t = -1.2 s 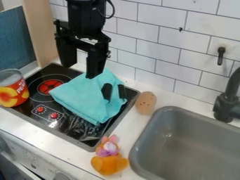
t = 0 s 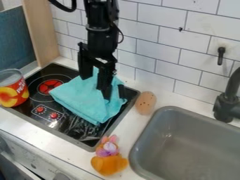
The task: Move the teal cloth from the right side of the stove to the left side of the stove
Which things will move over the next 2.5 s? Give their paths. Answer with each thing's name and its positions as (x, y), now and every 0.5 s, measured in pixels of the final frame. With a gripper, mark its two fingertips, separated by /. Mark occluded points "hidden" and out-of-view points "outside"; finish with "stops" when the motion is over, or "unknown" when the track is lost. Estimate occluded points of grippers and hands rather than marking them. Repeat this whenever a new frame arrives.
teal cloth: (90, 97) (88, 92) (85, 88) (70, 83) (47, 78) (47, 79)
black robot gripper: (86, 79)/(103, 90) (81, 81)/(98, 91) (76, 84)/(93, 92) (56, 82)/(74, 89) (27, 76)/(47, 83) (35, 63)/(55, 70)

